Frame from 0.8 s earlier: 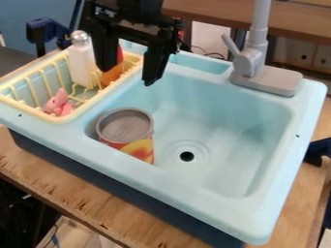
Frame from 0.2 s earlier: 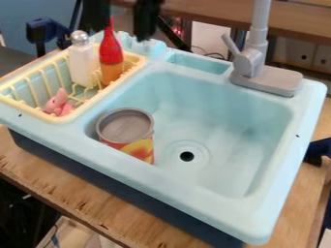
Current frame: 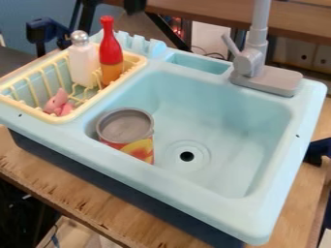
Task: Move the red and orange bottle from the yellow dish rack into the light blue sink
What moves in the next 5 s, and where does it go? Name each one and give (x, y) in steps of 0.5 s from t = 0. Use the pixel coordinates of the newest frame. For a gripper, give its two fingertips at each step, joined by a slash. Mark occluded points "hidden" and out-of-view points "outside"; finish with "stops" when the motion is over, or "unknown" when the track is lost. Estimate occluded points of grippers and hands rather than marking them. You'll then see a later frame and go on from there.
red and orange bottle: (111, 56) (111, 56) (111, 56) (111, 56) (107, 55) (95, 32) (124, 46) (139, 70) (149, 85) (151, 87) (152, 89)
black robot gripper: (88, 4)/(133, 13) (76, 6)/(115, 15) (84, 24)/(118, 33) (95, 37)/(121, 42) (95, 36)/(113, 39) outside (107, 15)/(128, 17) (126, 44)/(145, 46) (136, 56)/(156, 59) (131, 41)/(159, 45) (126, 27)/(161, 32)

